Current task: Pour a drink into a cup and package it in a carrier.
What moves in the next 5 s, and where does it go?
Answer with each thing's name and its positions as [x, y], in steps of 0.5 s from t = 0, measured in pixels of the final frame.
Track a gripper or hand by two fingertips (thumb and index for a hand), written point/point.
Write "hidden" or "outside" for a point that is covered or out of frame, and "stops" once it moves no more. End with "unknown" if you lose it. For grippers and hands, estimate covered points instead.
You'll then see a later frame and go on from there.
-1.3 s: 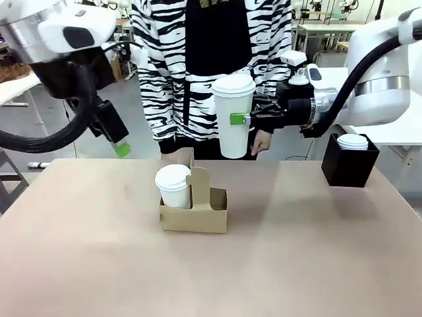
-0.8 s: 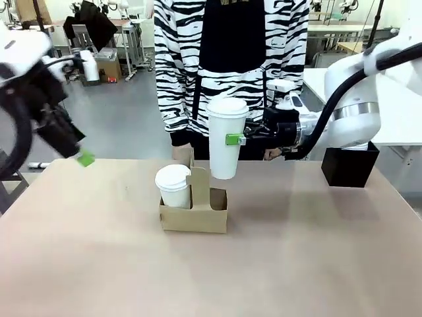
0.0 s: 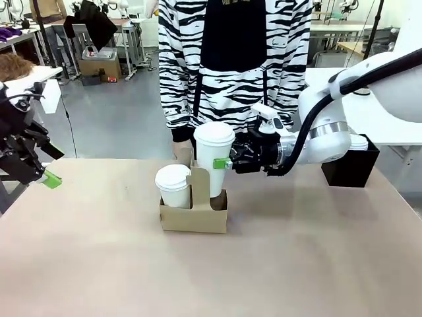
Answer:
white lidded paper cup: [213, 159] [214, 176] [210, 189] [211, 190] [213, 191] [213, 192] [213, 192] [213, 192] [213, 192] [213, 192] [218, 183]
white lidded paper cup: [175, 193] [175, 193] [175, 193] [175, 193] [175, 193] [175, 193] [175, 193] [175, 193] [176, 193] [176, 193] [183, 184]
brown cardboard cup carrier: [194, 200] [194, 200] [194, 200] [194, 200] [194, 200] [194, 200] [194, 200] [194, 200] [194, 200] [194, 200] [200, 192]
hand on the left: [191, 159]/[187, 165] [189, 160]/[185, 166] [189, 160]/[184, 166] [188, 159]/[183, 165] [187, 158]/[182, 163] [187, 156]/[181, 161] [186, 157]/[181, 162] [186, 157]/[181, 162] [190, 157]/[182, 165] [195, 158]/[184, 168] [202, 154]/[195, 162]
hand on the right: outside outside [268, 156]/[273, 159] [267, 156]/[271, 159] [265, 156]/[270, 159] [263, 158]/[269, 159] [263, 158]/[269, 160] [264, 158]/[269, 160] [261, 152]/[266, 153] [259, 145]/[263, 147] [257, 135]/[260, 137]
robot's right gripper: [203, 152]/[214, 165] [205, 168]/[215, 181] [201, 183]/[210, 197] [208, 179]/[220, 197] [227, 167]/[236, 186] [273, 153]/[275, 170] [327, 163]/[319, 176] [351, 170]/[338, 181] [347, 172]/[334, 183] stops

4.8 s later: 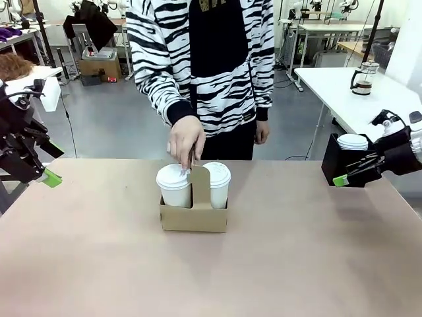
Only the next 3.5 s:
white lidded paper cup: [213, 192] [234, 161] [283, 113] hidden hidden hidden hidden hidden
white lidded paper cup: [176, 193] [200, 162] [270, 116] [309, 100] [337, 92] [366, 84] [372, 83] [372, 84]
brown cardboard cup carrier: [194, 200] [217, 170] [275, 121] [312, 103] [343, 95] [373, 86] [379, 85] [379, 85]
hand on the left: [197, 158]/[185, 170] [222, 131]/[217, 137] [291, 84]/[285, 89] [331, 71]/[326, 76] [363, 67]/[359, 71] [395, 62]/[391, 66] [368, 86]/[364, 91] [326, 117]/[322, 122]
hand on the right: [258, 141]/[262, 143] [259, 133]/[261, 135] outside outside outside outside outside outside

